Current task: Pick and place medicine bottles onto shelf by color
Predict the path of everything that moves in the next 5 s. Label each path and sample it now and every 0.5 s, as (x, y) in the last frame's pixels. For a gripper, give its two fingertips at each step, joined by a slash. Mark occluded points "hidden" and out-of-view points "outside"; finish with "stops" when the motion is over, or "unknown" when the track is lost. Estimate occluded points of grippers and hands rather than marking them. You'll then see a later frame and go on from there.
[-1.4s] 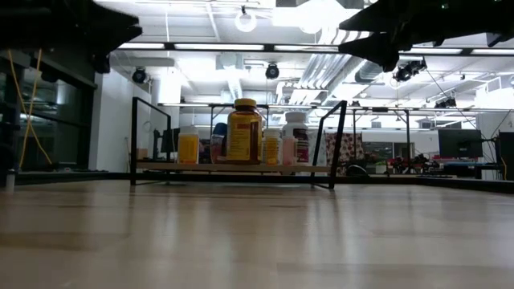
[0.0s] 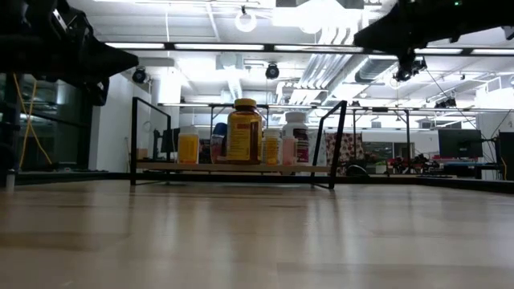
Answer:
robot's left gripper: (139, 63)/(139, 63) (139, 63)/(139, 63) (139, 63)/(139, 63) (139, 63)/(139, 63) (139, 63)/(139, 63) (139, 63)/(139, 63) (139, 63)/(139, 63) (131, 32)/(131, 32) (131, 35)/(131, 35) (131, 35)/(131, 35) (127, 61)/(127, 61)
robot's right gripper: (352, 38)/(352, 43) (391, 31)/(391, 32) (407, 34)/(407, 35) (408, 71)/(408, 71) (408, 71)/(408, 71) (409, 64)/(409, 64) stops

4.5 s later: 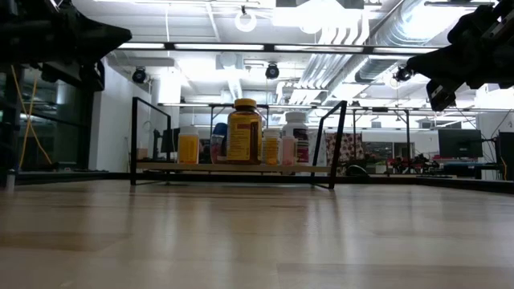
robot's left gripper: (131, 35)/(131, 35) (127, 61)/(127, 61) (113, 53)/(113, 53) stops

